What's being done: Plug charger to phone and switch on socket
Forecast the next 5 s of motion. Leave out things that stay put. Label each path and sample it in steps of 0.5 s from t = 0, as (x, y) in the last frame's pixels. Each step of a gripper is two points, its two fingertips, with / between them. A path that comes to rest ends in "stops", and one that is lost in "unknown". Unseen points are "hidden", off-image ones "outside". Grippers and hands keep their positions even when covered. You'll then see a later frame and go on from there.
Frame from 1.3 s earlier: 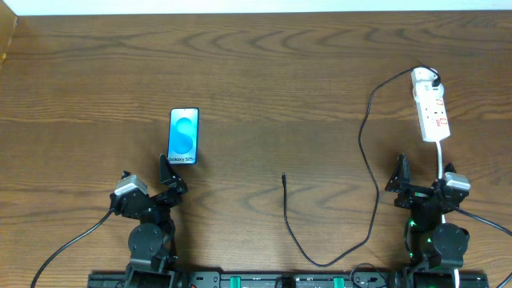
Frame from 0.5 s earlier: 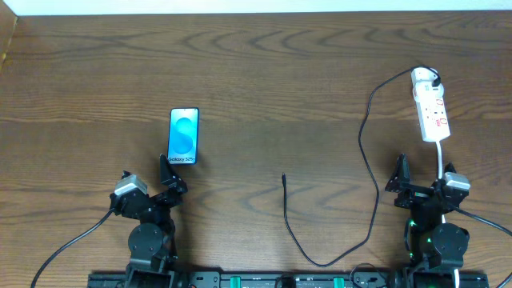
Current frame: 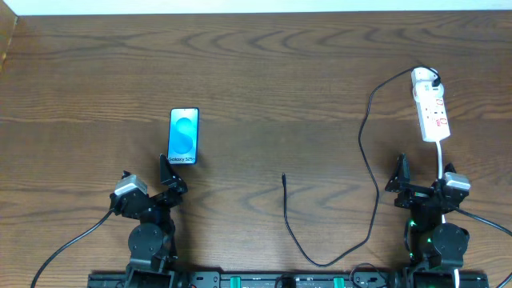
robot's left gripper: (128, 172)/(163, 158) (128, 172)/(163, 158) (128, 172)/(163, 158) (128, 172)/(163, 158) (128, 172)/(163, 158) (127, 173)/(161, 158) (114, 144)/(158, 135) (145, 72)/(184, 75) (168, 125)/(199, 122) (169, 135)/(199, 133) (167, 134)/(197, 132)

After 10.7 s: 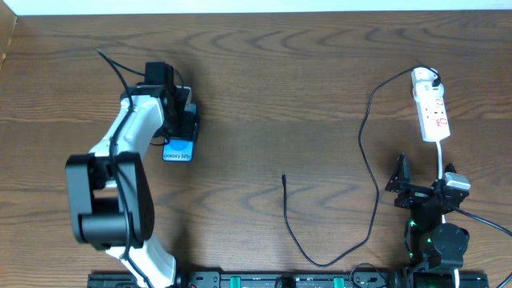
blue-screen smartphone: (180, 132) (201, 118) (222, 105) (232, 104) (238, 104) (243, 103) (243, 103) (243, 103) (241, 97) (236, 88) (232, 82)
robot's left gripper: (168, 131)/(194, 135) (182, 113)/(207, 112) (218, 113)/(231, 91) (240, 116)/(241, 85) (243, 116)/(243, 84) (243, 116)/(243, 84) (243, 116)/(243, 84) (243, 116)/(243, 84) (241, 111)/(241, 79) (236, 100)/(237, 70) (233, 93)/(234, 63)

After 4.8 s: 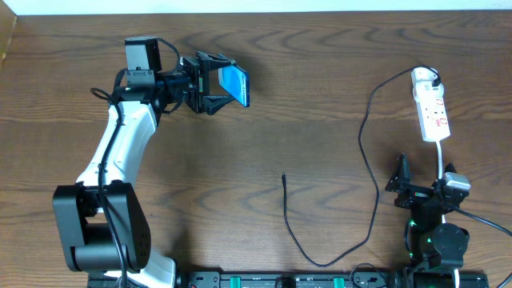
blue-screen smartphone: (232, 82) (232, 82) (231, 82) (226, 80) (223, 79) (228, 80) (235, 80) (241, 80) (251, 77) (259, 77) (261, 77)
robot's left gripper: (233, 93)/(234, 63) (233, 93)/(234, 63) (233, 93)/(234, 63) (231, 92)/(232, 63) (217, 89)/(220, 61) (224, 91)/(228, 62) (231, 92)/(235, 64) (242, 94)/(242, 64) (254, 89)/(254, 60) (264, 90)/(265, 60) (264, 90)/(265, 60)
robot's right gripper: (403, 156)/(446, 165) (408, 152)/(452, 162) (418, 146)/(463, 158) (392, 64)/(434, 68) (331, 36)/(362, 33) (309, 45)/(327, 45) (282, 58)/(302, 58) (264, 72)/(287, 69) (255, 81)/(277, 75) (259, 81)/(274, 76) (255, 85)/(266, 81)

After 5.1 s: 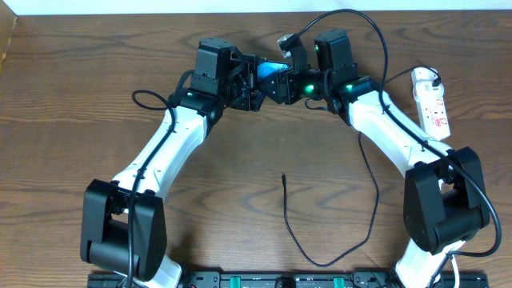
blue-screen smartphone: (261, 77) (261, 77) (261, 77) (271, 68) (287, 53) (303, 34) (292, 38) (278, 41) (271, 42) (269, 43) (267, 45)
robot's left gripper: (264, 90)/(265, 60) (264, 90)/(265, 60) (264, 90)/(265, 60) (264, 91)/(265, 58) (269, 73)/(271, 38) (269, 57)/(274, 25) (259, 52)/(266, 21) (259, 52)/(263, 19) (261, 51)/(261, 21) (259, 45)/(259, 26) (259, 38)/(259, 33)
robot's right gripper: (256, 85)/(266, 81) (259, 83)/(265, 81) (263, 81)/(265, 80) (267, 79)/(267, 79) (291, 56)/(291, 56) (305, 36)/(305, 36) (299, 36)/(299, 36) (274, 45)/(274, 45) (273, 43)/(273, 43) (272, 45)/(272, 45) (270, 47)/(270, 47)

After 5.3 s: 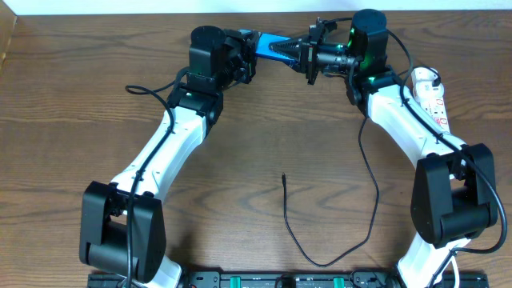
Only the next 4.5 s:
blue-screen smartphone: (266, 46) (250, 50) (234, 55) (222, 60) (215, 64) (210, 64) stops
robot's left gripper: (258, 36)/(258, 34) (254, 36)/(254, 35) (227, 34)/(227, 32) (211, 49)/(211, 48) (211, 49)/(211, 47) (203, 48)/(203, 47) stops
robot's right gripper: (270, 47)/(270, 48) (266, 31)/(268, 65) (291, 24)/(293, 49) (288, 50)/(301, 73) (281, 79)/(302, 99) (268, 144)/(298, 149) (268, 181)/(300, 178) (269, 184)/(299, 184) (277, 186)/(298, 185) (279, 189)/(291, 189)

